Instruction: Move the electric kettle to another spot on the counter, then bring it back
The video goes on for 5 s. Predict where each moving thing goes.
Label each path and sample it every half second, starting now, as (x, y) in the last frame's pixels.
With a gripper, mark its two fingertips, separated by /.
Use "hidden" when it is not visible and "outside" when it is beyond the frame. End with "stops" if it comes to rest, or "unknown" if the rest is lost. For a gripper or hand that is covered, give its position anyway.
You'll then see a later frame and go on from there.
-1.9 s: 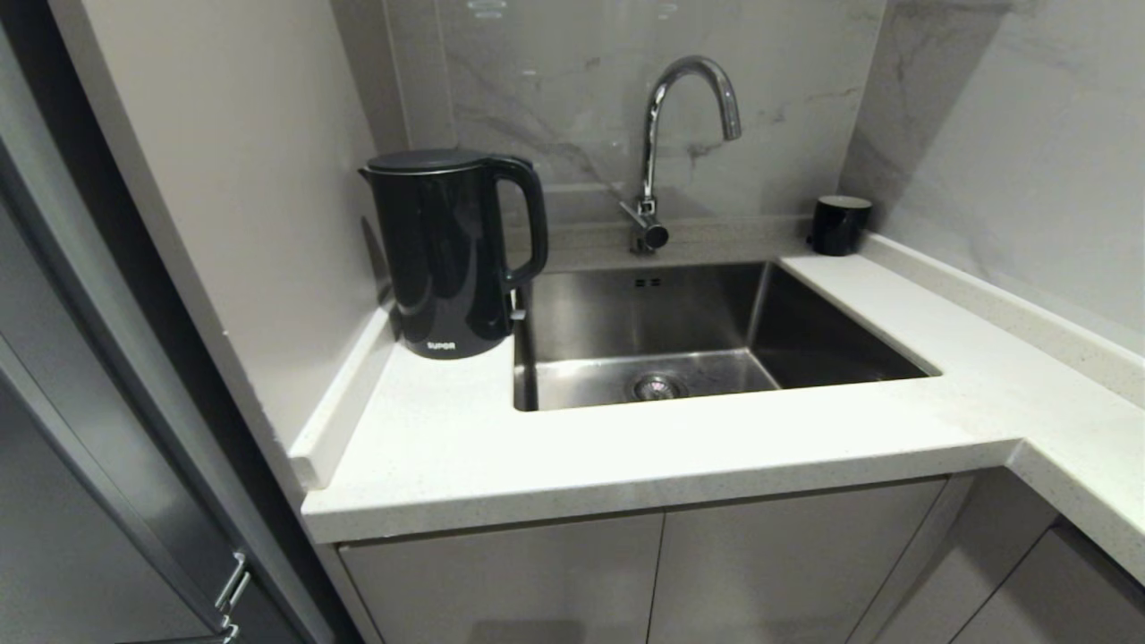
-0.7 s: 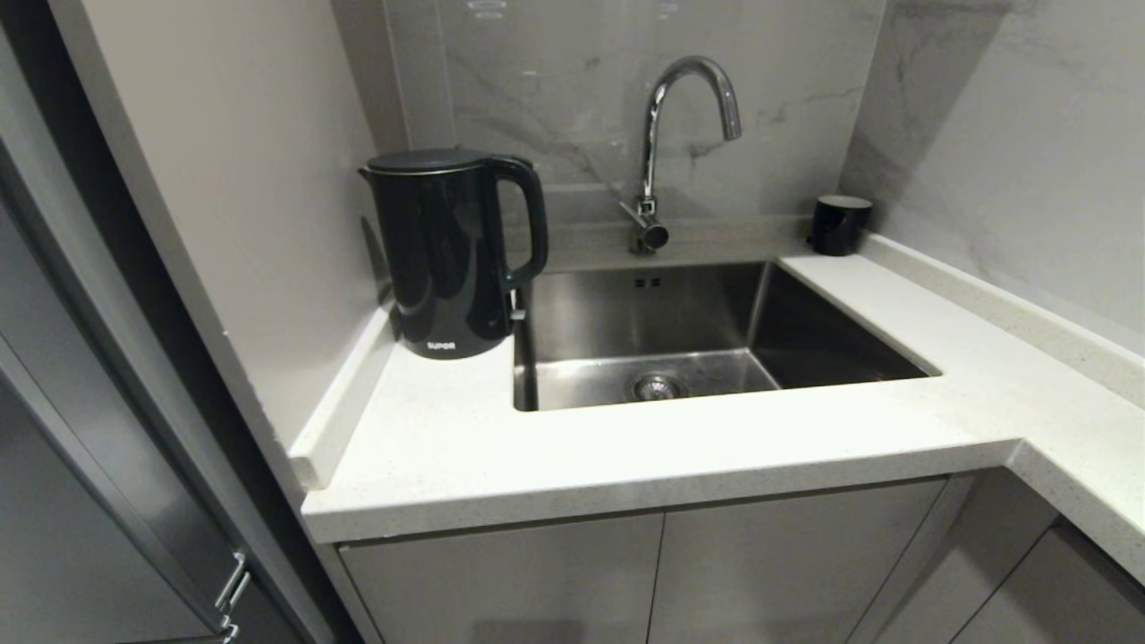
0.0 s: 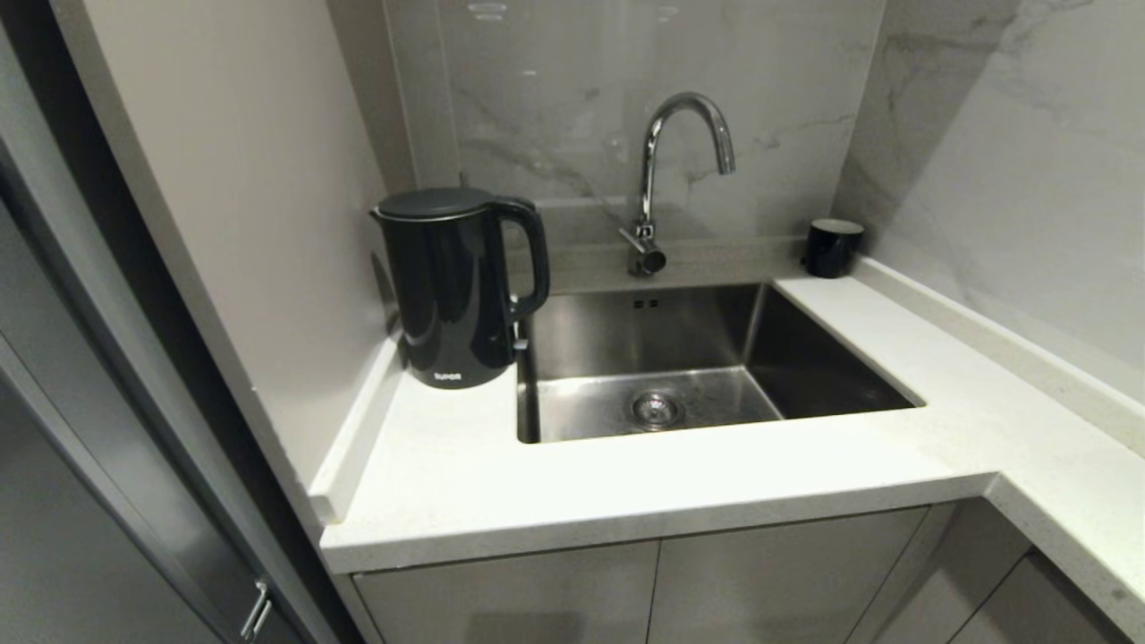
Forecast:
black electric kettle: (456, 286) (463, 335) (469, 372) (472, 391) (473, 396) (474, 400) (474, 404) (474, 404) (474, 405) (469, 411) (372, 435)

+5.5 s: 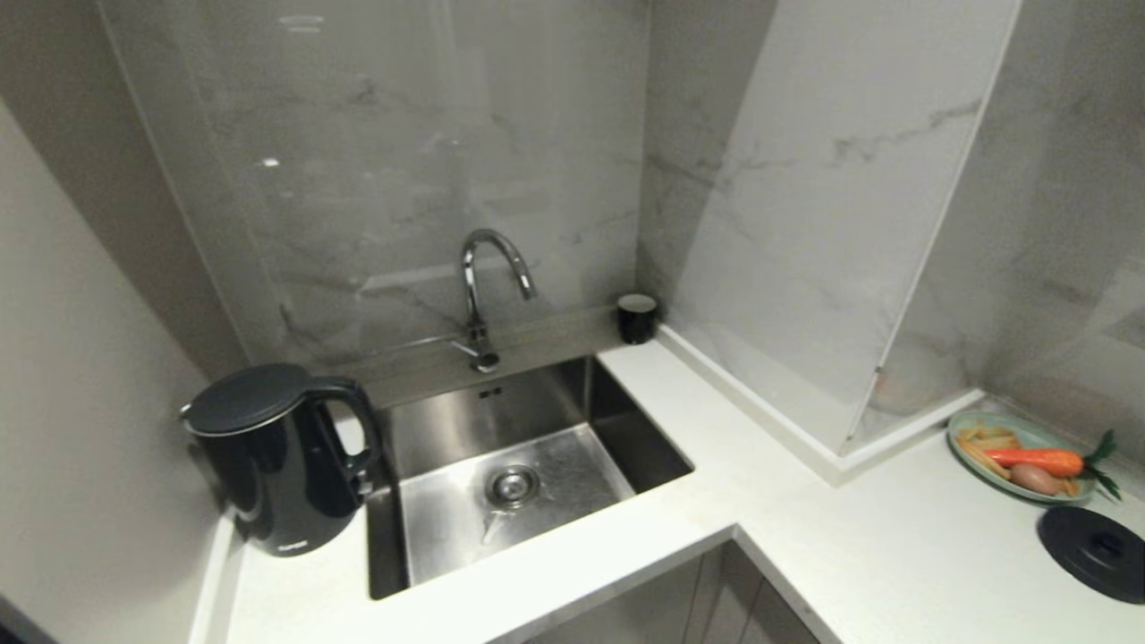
black electric kettle: (281, 458) (143, 521) (97, 542) stops
robot's left gripper: outside outside outside (23, 639)/(27, 639) (175, 533)/(179, 532) (233, 488)/(247, 484) (185, 517)/(256, 494) (171, 504)/(261, 477) (173, 505)/(267, 476) (169, 497)/(262, 466) (162, 464)/(255, 433)

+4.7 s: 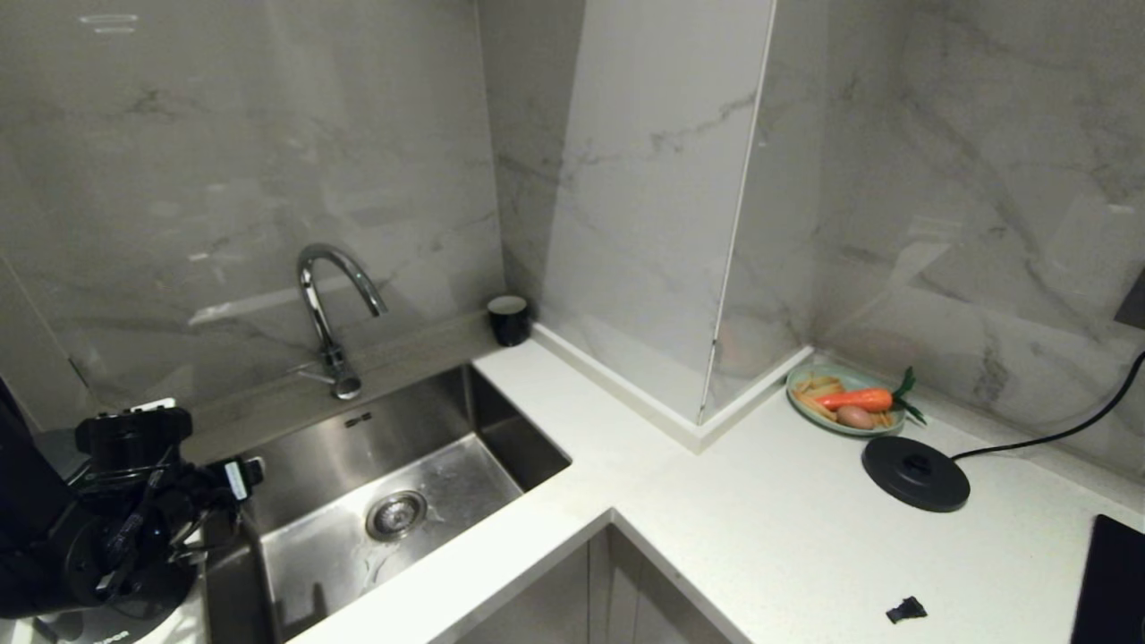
black electric kettle: (97, 542) (97, 542) (97, 542) (98, 537) (101, 523) (104, 509) (116, 491) (128, 472) (142, 464) (156, 458) (172, 453)
robot's left gripper: (166, 493)/(260, 461) (164, 461)/(255, 430) (166, 458)/(253, 429) (198, 446)/(218, 439) (190, 437)/(211, 430) (182, 413)/(204, 406) (196, 397)/(219, 391) (216, 382)/(239, 377) (231, 371)/(254, 366) (258, 370)/(280, 367) (275, 366)/(298, 363)

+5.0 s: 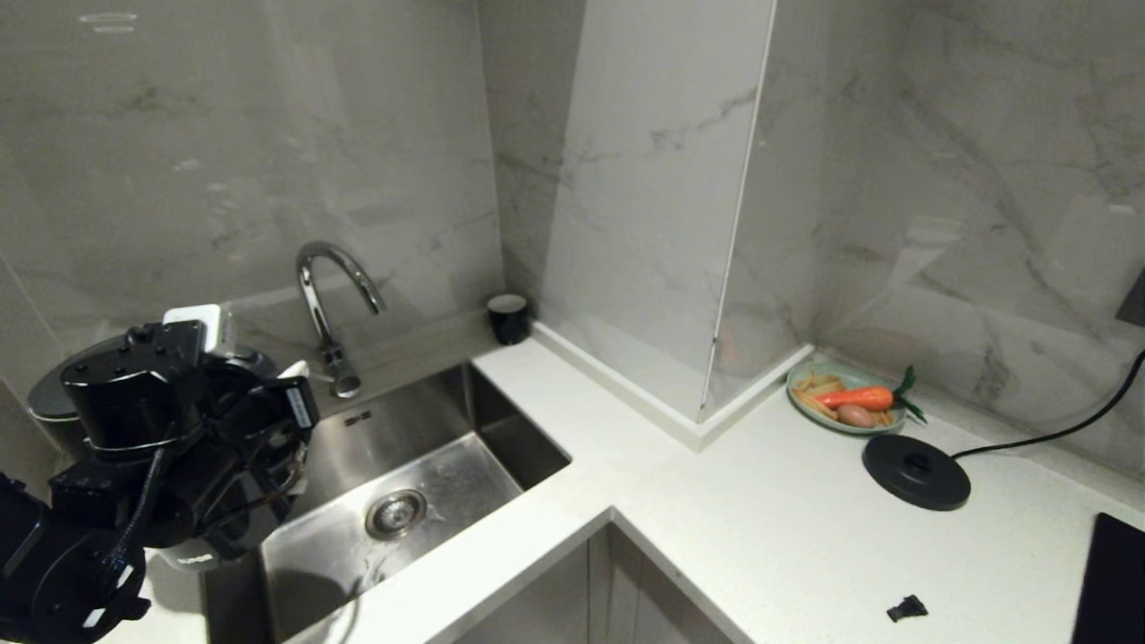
black electric kettle: (172, 453) (177, 453) (177, 453) (189, 458) (223, 450) (255, 442) (270, 444) (274, 448) (275, 453) stops
robot's left gripper: (275, 366)/(298, 363) (281, 365)/(303, 362) (284, 365)/(306, 362) (292, 367)/(314, 365) (316, 367)/(337, 365) (351, 361)/(370, 359) (351, 371)/(370, 370) (342, 377)/(361, 375) (345, 384)/(364, 382) stops

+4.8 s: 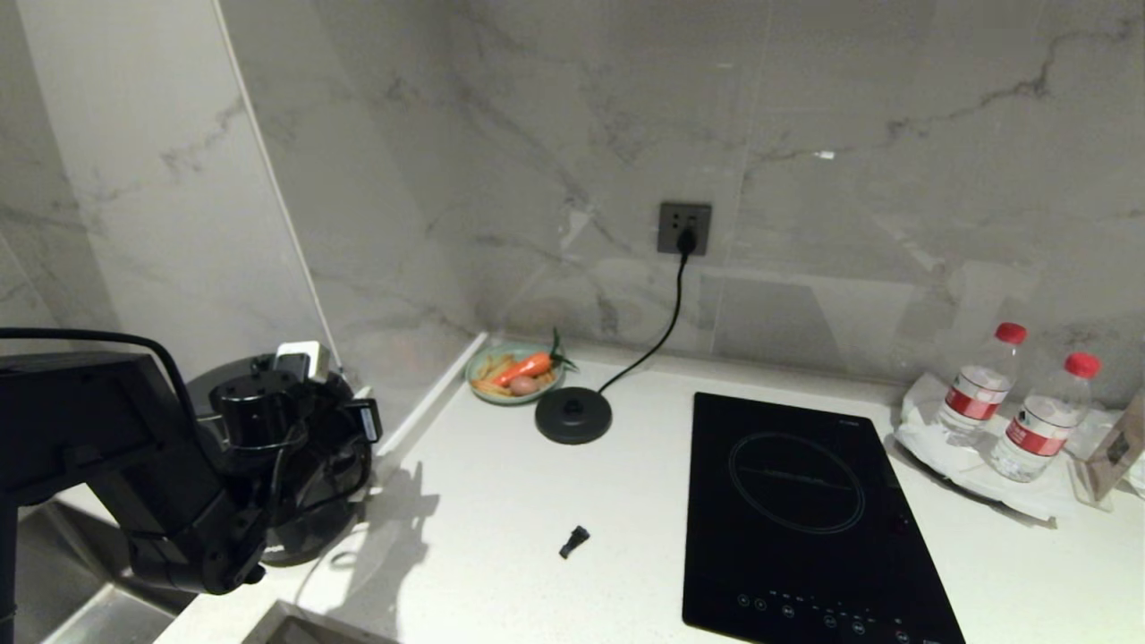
robot's left gripper: (344, 388)/(363, 386) (345, 391)/(368, 389) (327, 395)/(384, 389) (320, 413)/(392, 407) (312, 424)/(392, 418) (315, 452)/(401, 451) (288, 461)/(382, 459) (263, 463)/(363, 461) (251, 464)/(354, 461) (279, 461)/(324, 460) (299, 460)/(302, 459)

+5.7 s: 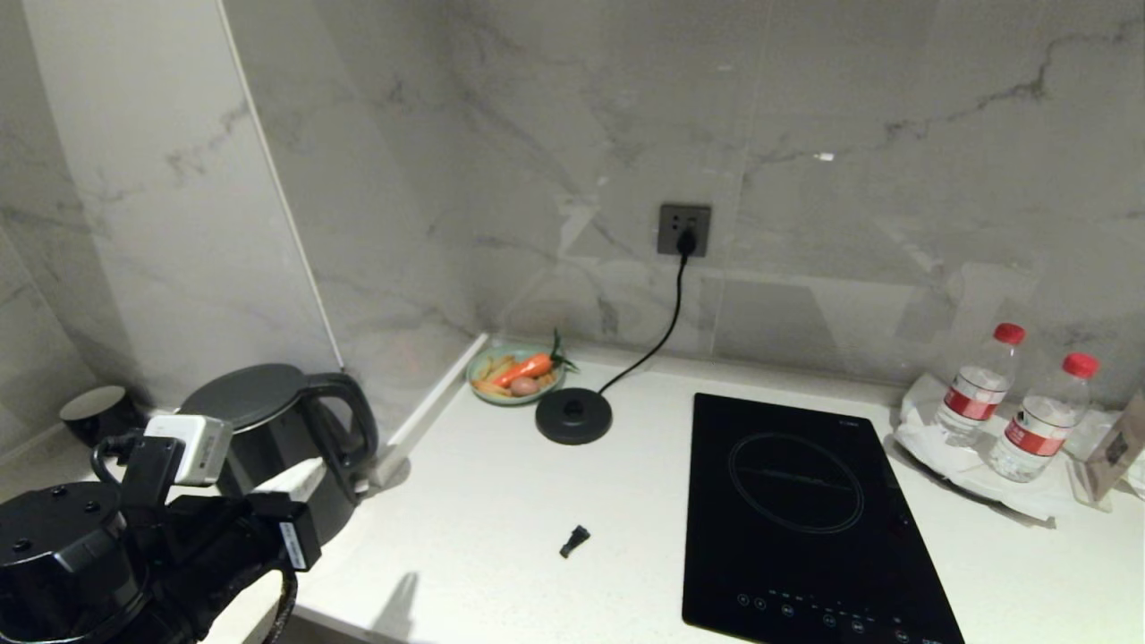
robot's left gripper: (315, 461)/(318, 461) (351, 461)/(354, 462) (347, 465)/(350, 465) (377, 447)/(380, 447) (410, 435)/(413, 435) (398, 420)/(436, 420) (366, 413)/(430, 409) (356, 410)/(428, 404) (351, 399)/(426, 391) (341, 403)/(418, 395) (340, 395)/(416, 386)

